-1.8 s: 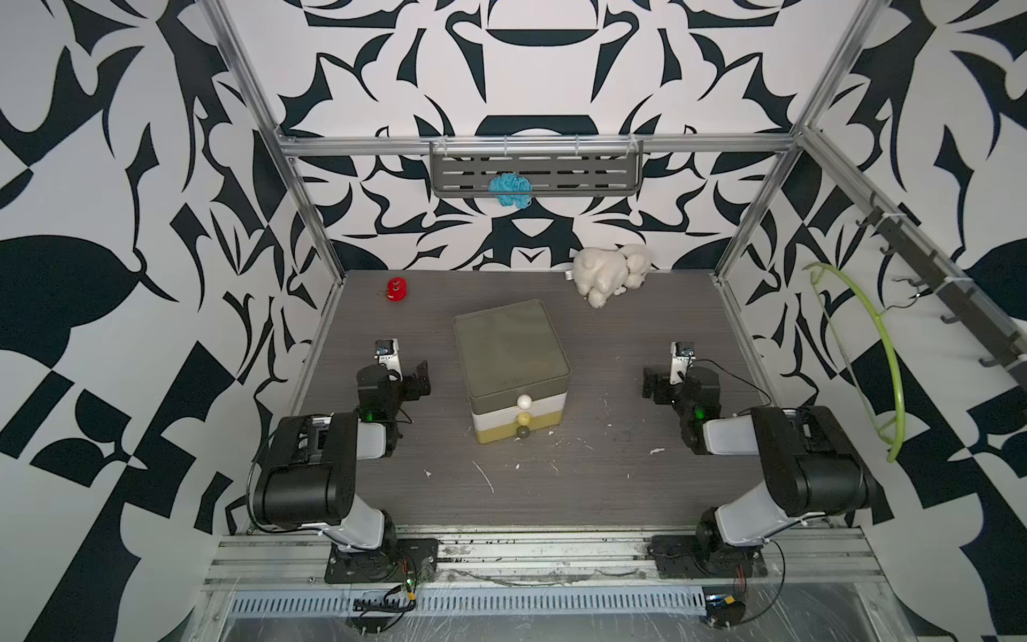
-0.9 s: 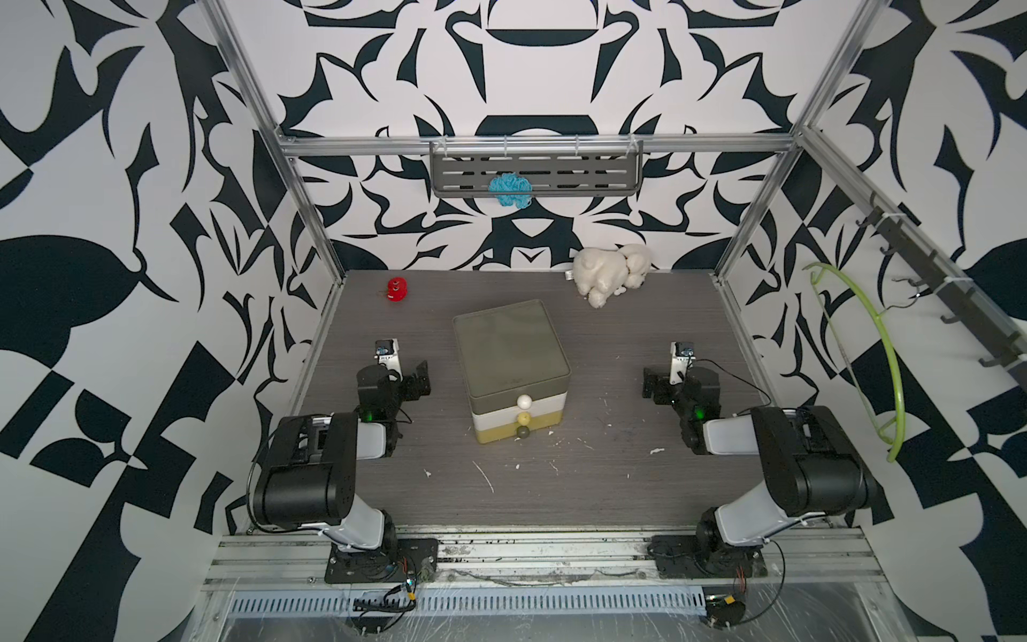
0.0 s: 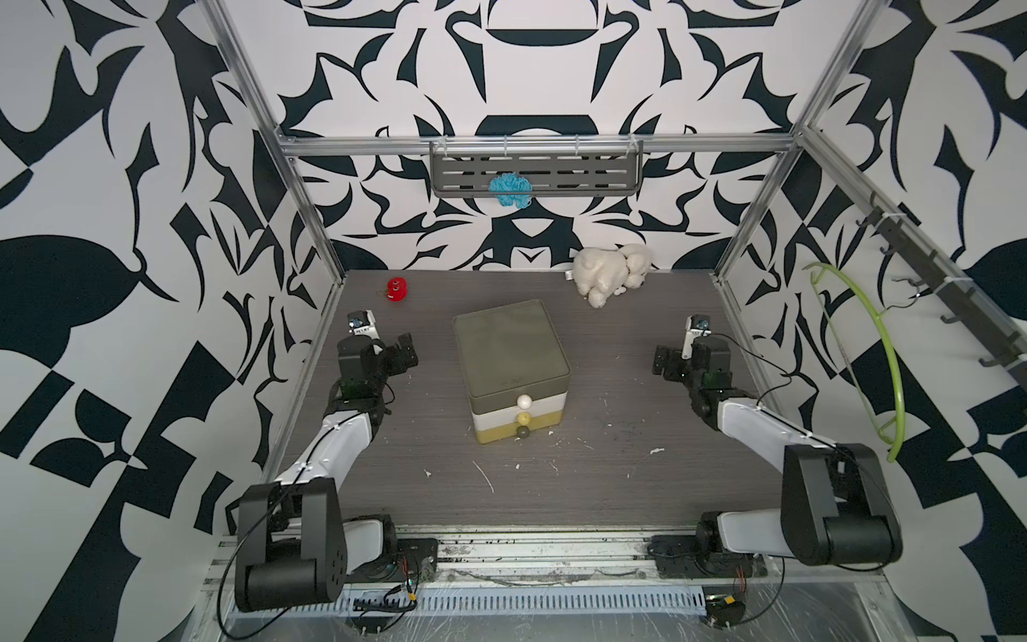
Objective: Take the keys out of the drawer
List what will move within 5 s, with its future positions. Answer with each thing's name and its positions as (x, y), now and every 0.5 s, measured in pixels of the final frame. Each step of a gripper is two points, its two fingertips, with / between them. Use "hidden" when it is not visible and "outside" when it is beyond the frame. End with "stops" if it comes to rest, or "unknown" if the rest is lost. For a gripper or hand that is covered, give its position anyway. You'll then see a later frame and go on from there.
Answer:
left gripper: (408, 335)/(412, 348) (408, 337)/(416, 350) (426, 333)/(427, 349) (442, 337)/(436, 354) (465, 356)/(460, 368) (488, 367)/(485, 376) (489, 364)/(486, 372) (495, 367)/(491, 374) stops
right gripper: (658, 348)/(655, 363) (645, 327)/(642, 339) (607, 320)/(607, 330) (566, 327)/(570, 335) (550, 348)/(554, 356) (543, 355)/(546, 363) (538, 348)/(542, 355) (539, 341)/(543, 348) (538, 330)/(543, 335) (532, 310)/(537, 315) (545, 308)/(550, 312)

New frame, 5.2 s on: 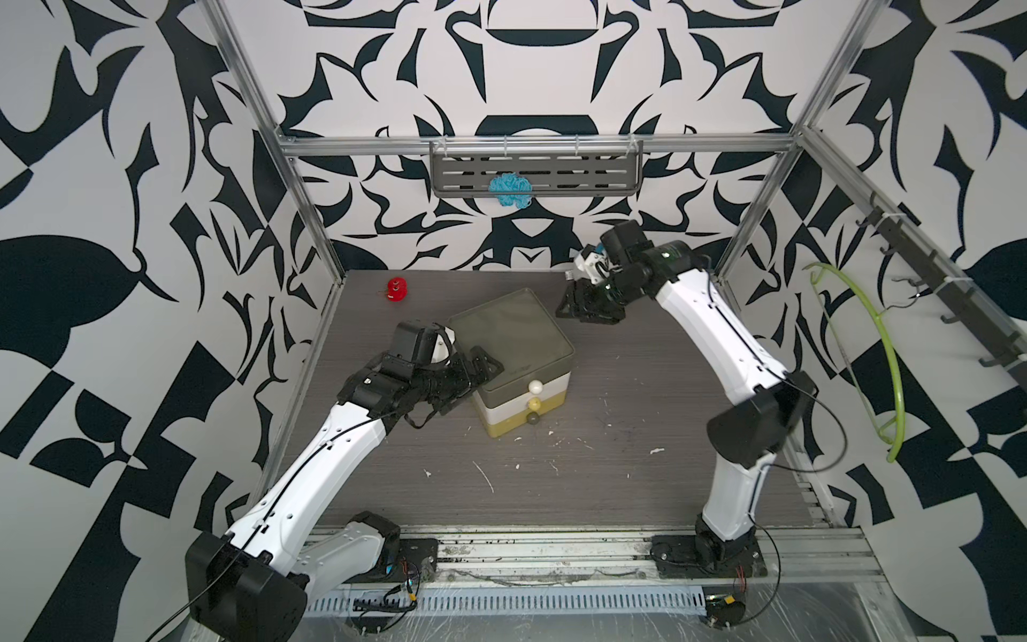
olive drawer with white knob: (512, 347) (512, 347) (511, 341) (511, 335) (513, 335) (513, 335) (513, 335) (513, 335) (514, 335) (523, 341) (543, 359)
left gripper: (502, 366)/(497, 372) (505, 365)/(500, 371) (505, 363)/(501, 370) (505, 363)/(500, 369) (503, 349)/(499, 356) (516, 313)/(512, 321) (525, 326)/(520, 332) stops
right gripper: (557, 311)/(562, 316) (560, 357)/(566, 363) (552, 369)/(558, 375) (549, 353)/(556, 359) (558, 352)/(567, 363) (556, 365)/(569, 383) (544, 360)/(554, 377) (541, 359)/(549, 372) (540, 358)/(547, 369) (550, 366)/(556, 376) (574, 385)/(580, 397)

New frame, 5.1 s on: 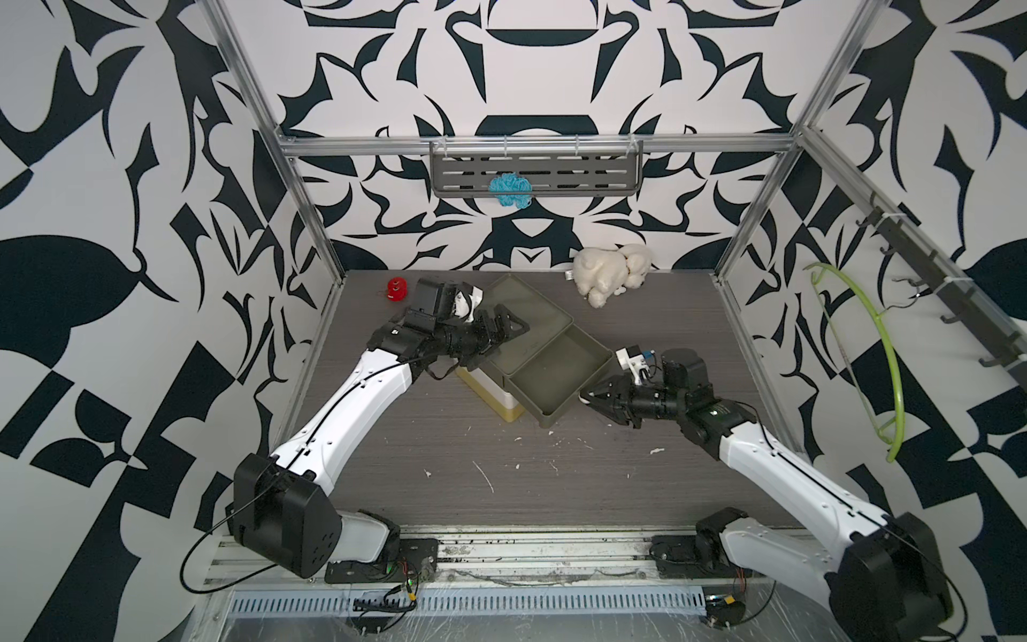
olive drawer with white knob: (549, 364) (565, 377) stops
right gripper: (581, 390)/(586, 403) (600, 406)/(607, 417) (603, 409)/(608, 421) (608, 408)/(616, 422) (614, 393)/(624, 407) (577, 368)/(583, 378) (555, 359)/(561, 369) (542, 355)/(547, 364) stops

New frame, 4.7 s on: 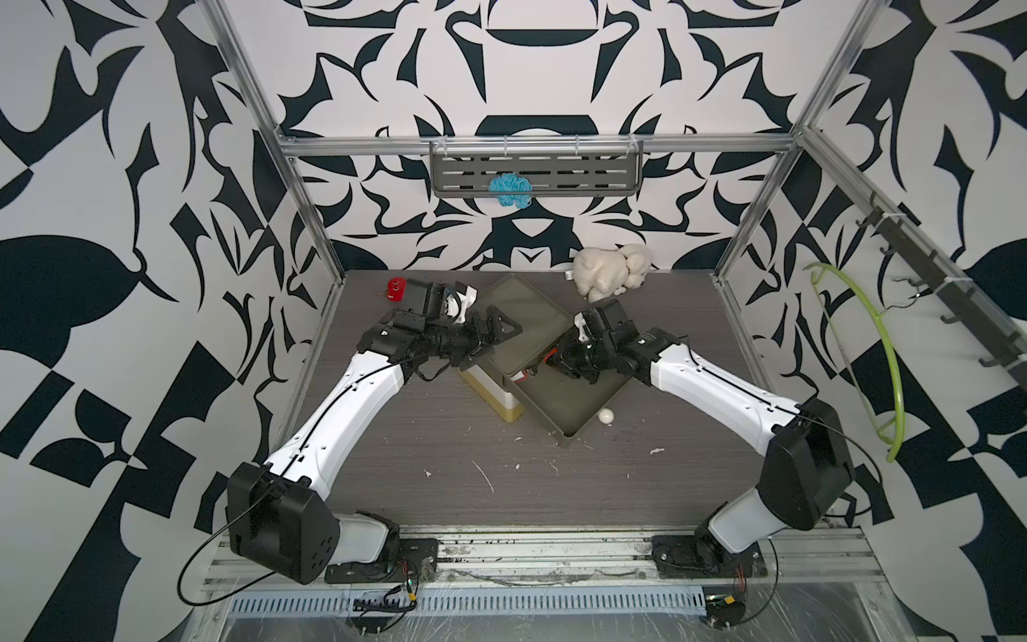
left gripper: (522, 326)/(517, 332) (517, 325)/(512, 331) (515, 323)/(510, 330) (515, 322)/(510, 328) (514, 320)/(509, 327) (512, 319)/(508, 326) (509, 318)/(505, 325) stops
right gripper: (544, 355)/(549, 364) (545, 354)/(551, 363) (557, 360)/(561, 369) (559, 354)/(563, 367) (551, 348)/(558, 361) (546, 350)/(554, 358) (552, 351)/(555, 362) (573, 366)/(573, 376) (573, 361)/(575, 371) (566, 351)/(571, 361) (560, 341)/(567, 352)

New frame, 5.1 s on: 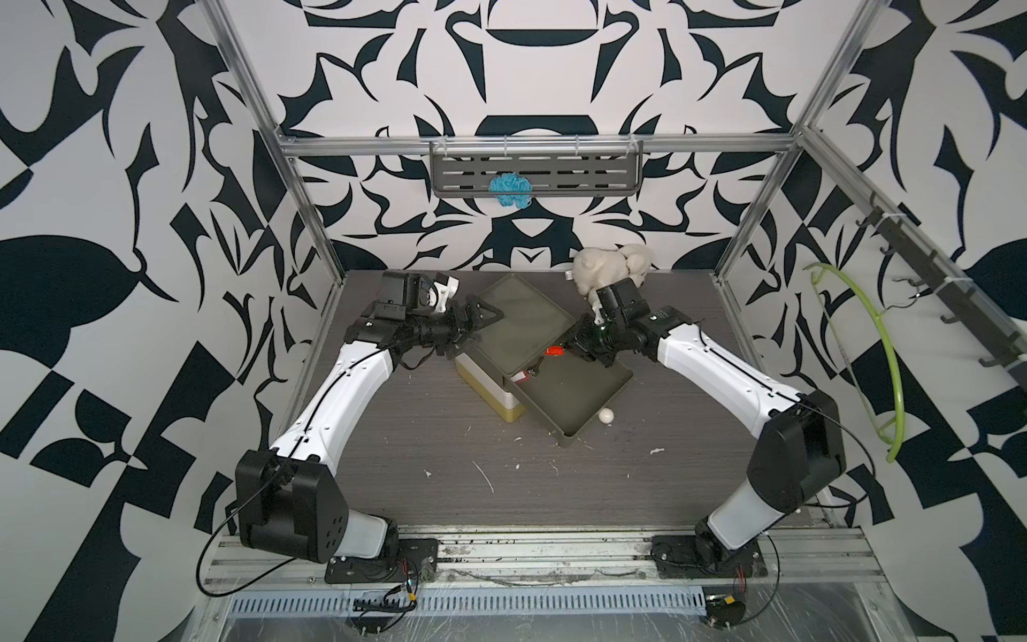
right gripper: (558, 339)/(566, 350) (558, 339)/(566, 349) (558, 339)/(566, 348) (557, 341)/(564, 350) (567, 352)/(572, 360) (581, 359)/(586, 365) (575, 360)/(583, 367) stops

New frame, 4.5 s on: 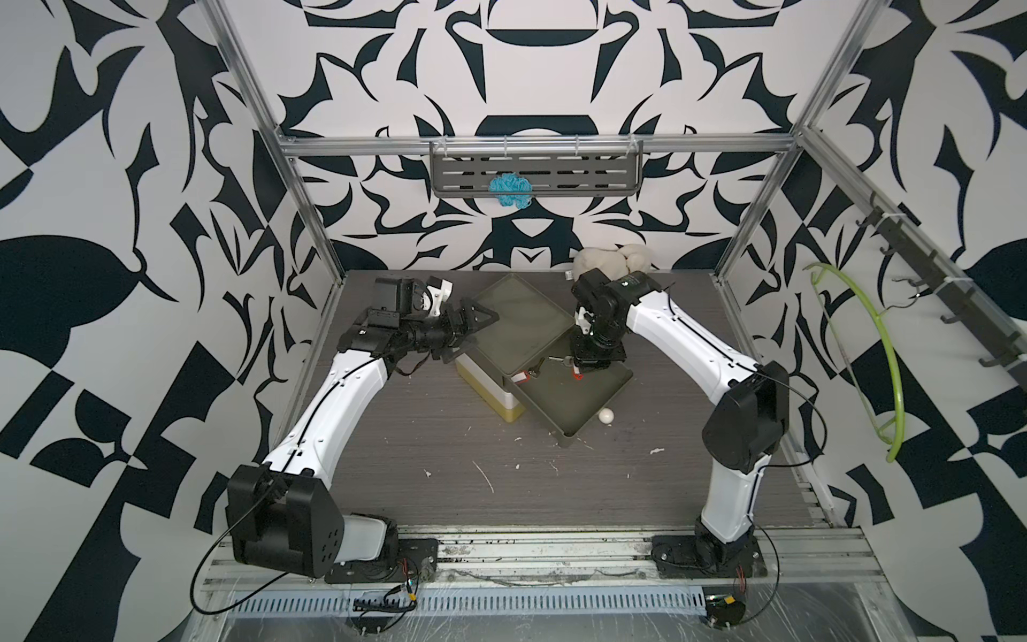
right gripper: (573, 363)/(583, 369) (570, 360)/(580, 366) (568, 357)/(578, 363) (565, 355)/(576, 360) (563, 358)/(575, 363) (563, 361)/(576, 366) (570, 360)/(578, 364) (574, 355)/(581, 359) (576, 350)/(583, 354) (576, 342)/(584, 347) (566, 361)/(578, 366)

